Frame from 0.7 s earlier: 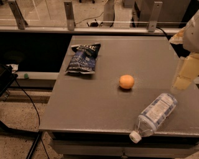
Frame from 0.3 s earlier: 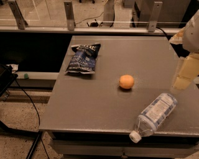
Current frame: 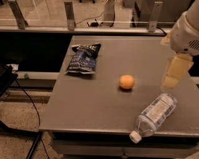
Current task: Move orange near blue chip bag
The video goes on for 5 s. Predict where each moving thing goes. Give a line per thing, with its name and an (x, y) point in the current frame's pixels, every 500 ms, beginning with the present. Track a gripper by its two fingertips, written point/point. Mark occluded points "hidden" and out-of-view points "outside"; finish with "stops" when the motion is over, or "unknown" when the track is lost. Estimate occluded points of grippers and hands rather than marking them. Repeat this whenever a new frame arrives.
orange: (127, 82) (127, 82) (126, 83) (125, 84) (125, 85) (124, 79) (115, 62) (107, 56) (102, 54) (99, 55) (98, 56)
robot gripper: (165, 90)/(161, 43) (138, 98)/(140, 57) (128, 99)/(131, 66) (125, 97)/(128, 73) (123, 96)/(125, 80) (123, 90)/(125, 75) (114, 72)/(116, 58) (107, 66)/(108, 52) (102, 64)/(104, 51) (99, 64)/(101, 52) (98, 65)/(100, 53)

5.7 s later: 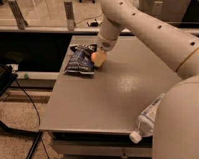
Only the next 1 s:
orange: (97, 58) (108, 59) (118, 60)
robot gripper: (97, 66)/(99, 55) (100, 67)/(104, 49) (103, 68)/(108, 44)

